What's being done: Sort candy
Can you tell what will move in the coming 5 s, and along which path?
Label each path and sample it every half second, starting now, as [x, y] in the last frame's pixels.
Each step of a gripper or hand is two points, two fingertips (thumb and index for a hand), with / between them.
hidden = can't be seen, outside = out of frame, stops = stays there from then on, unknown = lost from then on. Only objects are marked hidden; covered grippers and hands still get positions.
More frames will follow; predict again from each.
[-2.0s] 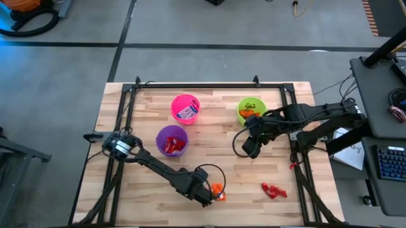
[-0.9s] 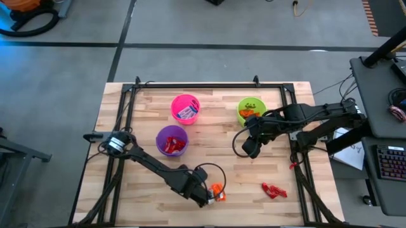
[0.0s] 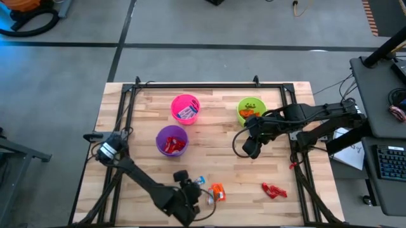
blue and white candy bar: [196, 183] [196, 183] [196, 183] [196, 183] [196, 183] [197, 183] [197, 184] [199, 178] [195, 137] [188, 103] [188, 104]
robot's left gripper: [198, 182]/[200, 189] [196, 186]/[198, 191] [193, 182]/[194, 188] [195, 179]/[197, 186] [195, 180]/[197, 187] [195, 182]/[196, 185] [196, 183]/[197, 186] [199, 180]/[200, 183] [198, 142]/[200, 144] [187, 101]/[189, 102] [188, 103]/[190, 105]
robot's right gripper: [246, 146]/[249, 142] [246, 146]/[249, 142] [246, 146]/[248, 142] [245, 144]/[248, 140] [245, 144]/[248, 140] [245, 144]/[248, 140] [245, 144]/[248, 140] [245, 144]/[247, 140] [244, 144]/[247, 140] [243, 140]/[246, 135] [242, 134]/[245, 130]

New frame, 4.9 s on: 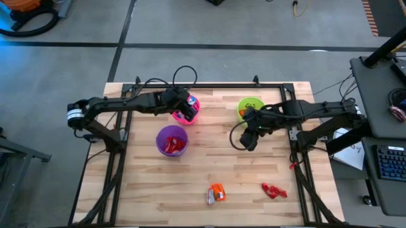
robot's left gripper: [188, 103]/[190, 105] [188, 103]/[190, 105] [186, 102]/[190, 106] [187, 97]/[191, 101] [188, 101]/[190, 106] [182, 109]/[182, 115] [182, 111]/[183, 117] [183, 111]/[183, 117] [184, 111]/[184, 118] stops
robot's right gripper: [242, 136]/[245, 131] [242, 126]/[245, 122] [242, 120]/[246, 116] [240, 115]/[244, 112] [240, 135]/[244, 134] [257, 167]/[262, 164] [263, 180]/[269, 174] [263, 185]/[268, 179] [262, 187]/[267, 182] [263, 187]/[266, 183] [261, 188]/[263, 186]

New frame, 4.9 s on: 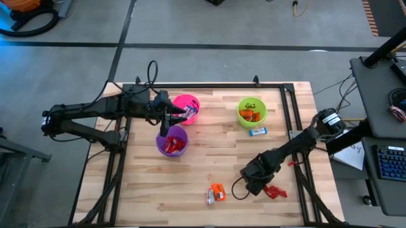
red wrapped candy bar: [269, 191] [241, 170] [208, 142] [186, 129] [179, 132] [176, 137] [174, 141] stops
robot's left gripper: [186, 113]/[187, 119] [186, 113]/[187, 119] [183, 115]/[183, 121] [171, 112]/[170, 117] [166, 109]/[166, 115] [166, 110]/[166, 116] [167, 110]/[166, 116] [170, 116]/[171, 122] [176, 118]/[177, 123] [173, 114]/[175, 120] [172, 113]/[174, 119]
robot's right gripper: [262, 188]/[264, 185] [249, 178]/[249, 178] [201, 134]/[201, 133] [189, 124]/[189, 124] [177, 129]/[177, 128] [175, 132]/[175, 132] [172, 134]/[173, 129] [192, 132]/[194, 126] [236, 139]/[242, 135] [258, 144]/[260, 143] [263, 137]/[263, 137]

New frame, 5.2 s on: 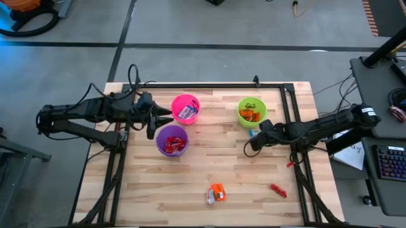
blue and white candy bar: [258, 132] [258, 132] [258, 132] [256, 135] [246, 148] [245, 149] [245, 149] [244, 149] [231, 141] [215, 122] [208, 115]
robot's left gripper: [172, 113]/[174, 119] [172, 113]/[173, 119] [172, 113]/[173, 119] [172, 112]/[173, 118] [172, 112]/[173, 118] [172, 112]/[173, 118] [172, 112]/[173, 118] [172, 112]/[174, 118] [178, 109]/[179, 116] [194, 112]/[195, 119] [200, 113]/[202, 119]
robot's right gripper: [258, 138]/[258, 138] [254, 133]/[254, 133] [258, 130]/[258, 130] [260, 133]/[260, 133] [247, 147]/[247, 146] [249, 149]/[250, 145] [245, 154]/[248, 147] [246, 153]/[247, 151] [231, 145]/[231, 144] [215, 124]/[215, 122] [208, 116]/[209, 115]

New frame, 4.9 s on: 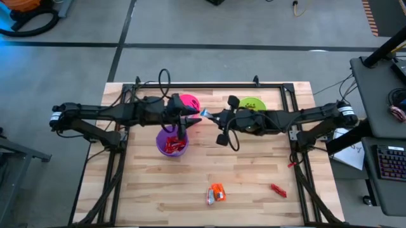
blue and white candy bar: [209, 116] [206, 112] [202, 109] [194, 105] [183, 105] [183, 107] stops
robot's left gripper: [199, 113]/[201, 119] [203, 110]/[205, 115] [204, 110]/[204, 110] [193, 102]/[193, 102] [180, 99]/[180, 99] [182, 102]/[182, 103] [180, 101]/[183, 103] [190, 96]/[193, 100] [194, 109]/[194, 113] [190, 108]/[190, 113] [189, 111]/[190, 116]
robot's right gripper: [209, 117]/[209, 116] [208, 115]/[209, 114] [208, 117]/[209, 113] [213, 113]/[217, 106] [214, 114]/[218, 106] [215, 115]/[219, 107] [217, 119]/[221, 111] [231, 142]/[235, 137] [252, 168]/[256, 163] [271, 187]/[276, 182] [273, 188]/[277, 184]

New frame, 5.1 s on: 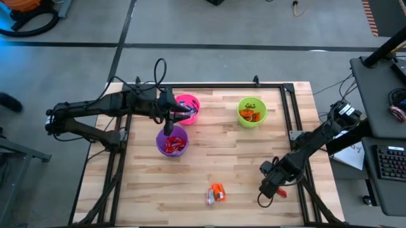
red wrapped candy bar: [278, 191] [275, 188] [238, 161] [203, 130] [187, 127] [177, 131] [176, 135] [175, 140] stops
human hand on the left: outside outside outside outside outside [11, 59]/[15, 56] [49, 61]/[58, 63] outside outside outside outside
robot's left gripper: [189, 112]/[190, 117] [189, 111]/[189, 116] [189, 114]/[189, 119] [173, 93]/[175, 97] [156, 81]/[158, 85] [158, 82]/[161, 86] [159, 84]/[161, 88] [160, 84]/[162, 88] [163, 96]/[166, 100] [177, 106]/[179, 110] [180, 113]/[182, 117]
robot's right gripper: [271, 190]/[275, 185] [272, 188]/[272, 187] [236, 160]/[236, 160] [202, 123]/[202, 123] [188, 122]/[188, 122] [177, 125]/[177, 125] [176, 129]/[176, 129] [176, 132]/[178, 128] [197, 147]/[201, 143] [220, 187]/[225, 184] [219, 191]/[225, 187]

